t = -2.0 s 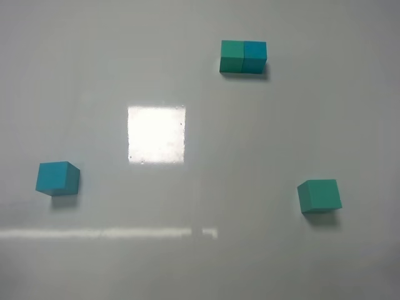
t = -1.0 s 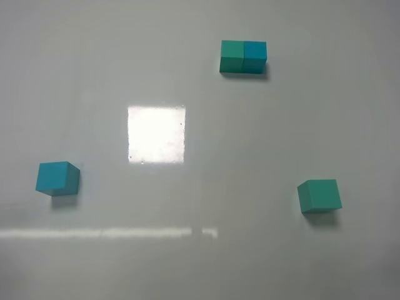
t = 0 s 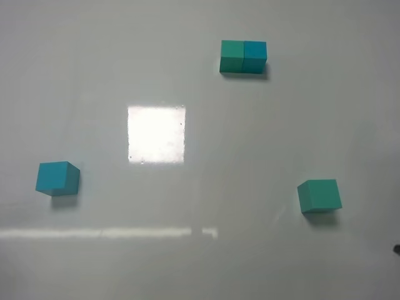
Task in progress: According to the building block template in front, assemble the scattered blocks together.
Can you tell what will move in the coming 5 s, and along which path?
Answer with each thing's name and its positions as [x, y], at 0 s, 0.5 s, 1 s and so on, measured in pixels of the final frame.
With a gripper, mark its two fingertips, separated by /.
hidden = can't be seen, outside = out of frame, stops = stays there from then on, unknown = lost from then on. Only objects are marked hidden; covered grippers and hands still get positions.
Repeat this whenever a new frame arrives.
green cube: [319, 196] [319, 196] [319, 196] [305, 186] [272, 165] [225, 160] [203, 166] [196, 164] stops
right gripper: [393, 249]/[399, 187] [327, 224]/[329, 160] [315, 220]/[317, 170] [301, 205]/[301, 169] [270, 186]/[270, 148] [226, 180]/[226, 142] [205, 185]/[205, 149] [207, 189]/[204, 140] [253, 151]/[246, 140] [363, 138]/[355, 127] outside

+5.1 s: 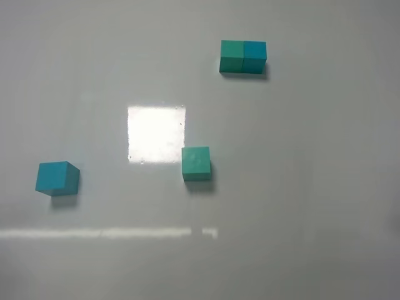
blue cube: [57, 179] [57, 179] [57, 179] [57, 179] [57, 179] [57, 179] [58, 178] [70, 162] [108, 132] [158, 125] [195, 132]
left gripper: outside outside outside outside outside [44, 202]/[44, 152] [66, 201]/[72, 154] [79, 181]/[82, 145] [119, 155]/[121, 116] [166, 148]/[169, 108] [205, 153]/[207, 115]

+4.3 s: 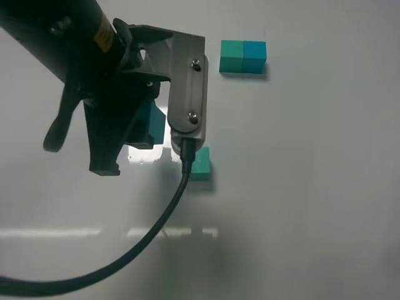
green cube: [196, 164] [196, 164] [196, 164] [195, 164] [191, 164] [188, 164] stops
blue cube: [145, 122] [182, 129] [219, 137] [224, 153] [220, 158] [217, 163] stops
left gripper: [152, 146]/[155, 105] [191, 151]/[193, 113] [229, 156]/[231, 120] [236, 168]/[236, 136] [233, 172]/[233, 141] [231, 176]/[229, 146] [230, 181]/[228, 143] [223, 185]/[223, 139] [220, 188]/[221, 141] [219, 185]/[221, 148] [220, 178]/[222, 147]

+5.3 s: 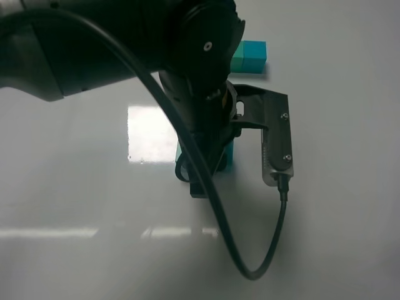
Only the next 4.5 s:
green cube: [190, 154] [212, 148] [218, 147] stops
blue cube: [219, 156] [240, 150] [245, 149] stops
left gripper: [223, 169]/[225, 139] [243, 164]/[245, 134] [250, 168]/[251, 127] [275, 166]/[269, 115] [206, 119]/[205, 87] [131, 73]/[136, 61] outside outside outside outside

